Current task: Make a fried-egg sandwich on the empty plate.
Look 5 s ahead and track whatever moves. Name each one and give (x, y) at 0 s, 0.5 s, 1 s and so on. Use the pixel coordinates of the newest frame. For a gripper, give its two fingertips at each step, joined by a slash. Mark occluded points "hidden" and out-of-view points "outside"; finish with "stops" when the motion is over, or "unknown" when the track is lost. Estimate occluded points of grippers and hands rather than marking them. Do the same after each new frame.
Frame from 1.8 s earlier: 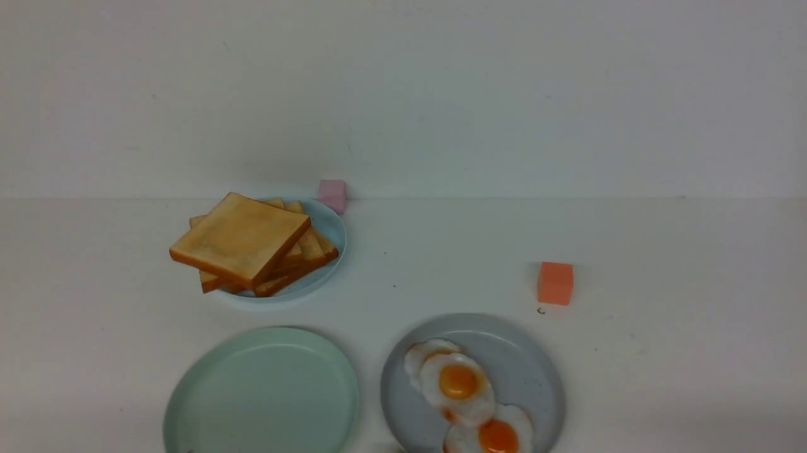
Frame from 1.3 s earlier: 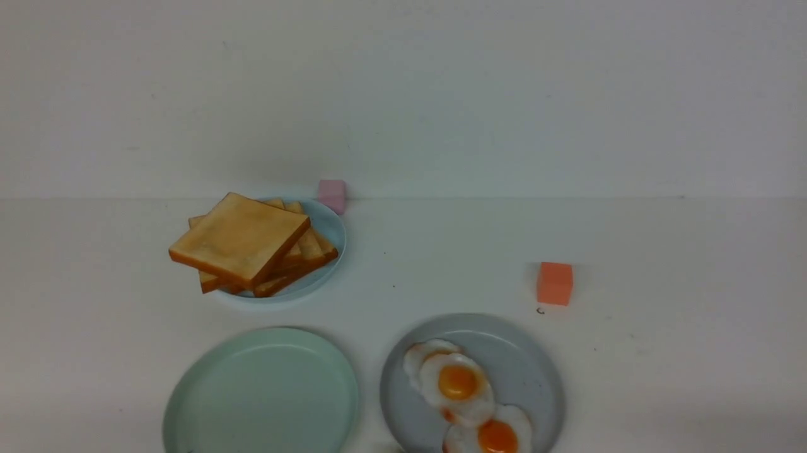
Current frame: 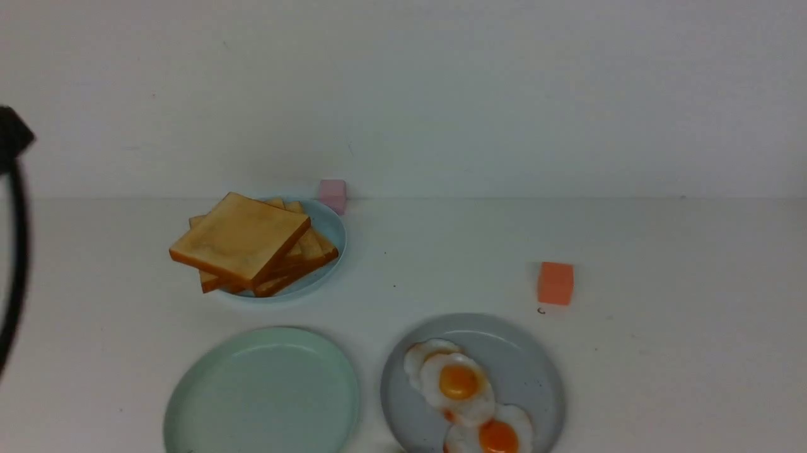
toast slice: (241, 239) (241, 239) (241, 239) (235, 231) (229, 222) (236, 279) (245, 353) (251, 390) (255, 403) stops
fried egg: (458, 388) (458, 388) (458, 388) (458, 388) (458, 388) (458, 388) (458, 388) (457, 388) (456, 388) (404, 384) (319, 378)
robot's left gripper: (4, 151)/(32, 134) (143, 273)/(168, 256) (133, 240)/(164, 215) (177, 256)/(202, 235) (178, 231)/(178, 231) (185, 213)/(185, 213) (190, 365)/(190, 365) (179, 387)/(184, 384) (173, 409)/(207, 380) (88, 339)/(137, 310) (66, 365)/(128, 353)
robot's right gripper: outside (701, 320)/(730, 323) (518, 379)/(550, 365) (508, 342)/(540, 326) (508, 344)/(540, 328) (508, 351)/(540, 335) (483, 339)/(515, 327) (462, 383)/(493, 375) (463, 381)/(491, 373) (474, 382)/(474, 381) (363, 349)/(363, 348)

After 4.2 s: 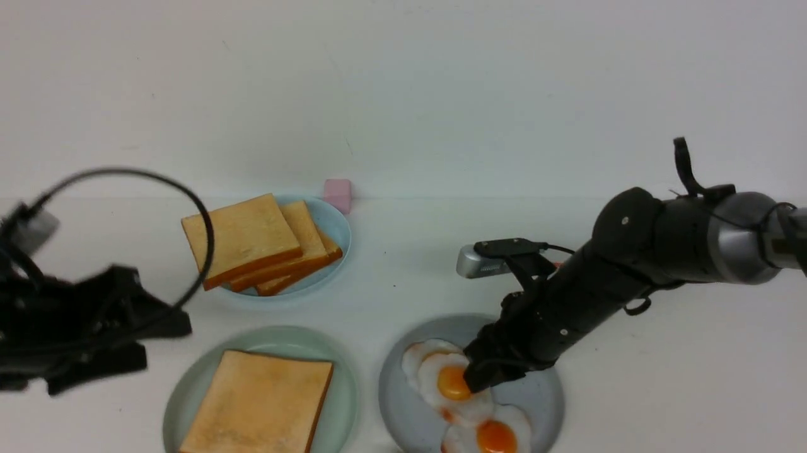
toast slice: (242, 240) (242, 240) (242, 240) (242, 240) (242, 240) (244, 240) (250, 229) (256, 291) (257, 381) (256, 390) (256, 390)
fried egg: (455, 388) (370, 381) (286, 375) (270, 379) (270, 380) (270, 380) (270, 380) hidden hidden hidden hidden
robot's left gripper: (150, 361)/(188, 330) (99, 368)/(154, 354) (60, 366)/(123, 354) (65, 292)/(122, 270) (153, 245)/(189, 218) (184, 255)/(215, 231) (203, 228)/(208, 224) (225, 323)/(230, 320) (213, 360)/(222, 356) (166, 372)/(212, 353) (189, 338)/(211, 335)
robot's right gripper: (467, 387)/(484, 380) (463, 361)/(464, 361) (305, 353)/(306, 353) (278, 330)/(319, 311) (318, 232)/(366, 198) (330, 230)/(373, 196) (342, 242)/(384, 207) (415, 296)/(456, 261) (429, 342)/(472, 309) (521, 281)/(535, 272) (715, 362)/(715, 362)

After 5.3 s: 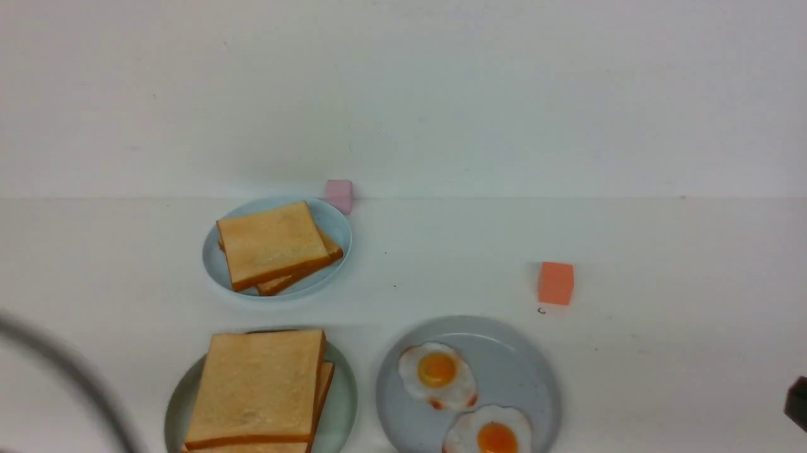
robot's right gripper: (786, 400)/(786, 400) outside outside outside outside outside outside outside outside stops

